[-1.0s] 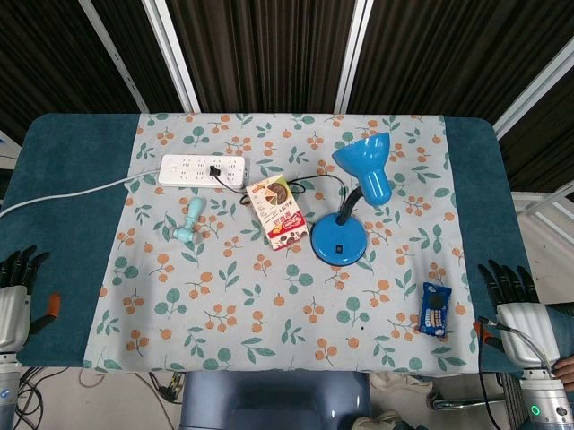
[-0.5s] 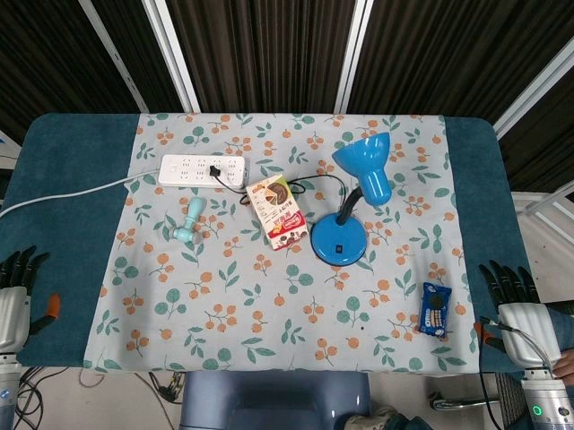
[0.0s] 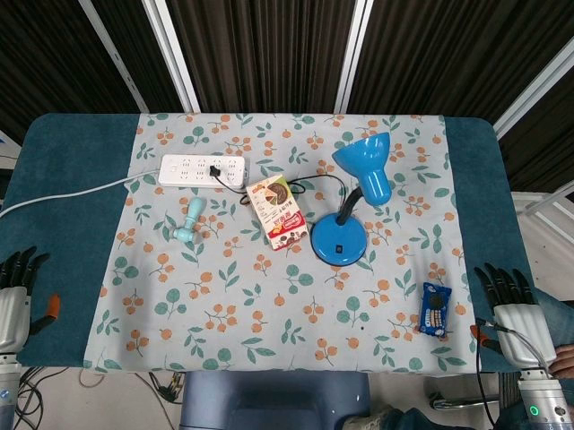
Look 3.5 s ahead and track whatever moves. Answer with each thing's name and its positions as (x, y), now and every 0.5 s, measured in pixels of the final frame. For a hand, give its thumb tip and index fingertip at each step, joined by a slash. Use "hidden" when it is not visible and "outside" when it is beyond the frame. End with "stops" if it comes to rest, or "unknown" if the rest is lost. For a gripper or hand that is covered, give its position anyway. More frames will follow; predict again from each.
right robot hand: (473, 326)/(475, 268) (445, 324)/(438, 271) (387, 313)/(370, 266) (362, 295)/(346, 253) (354, 288)/(337, 248) (356, 285)/(340, 245) (380, 280)/(367, 236) (439, 298)/(436, 240)

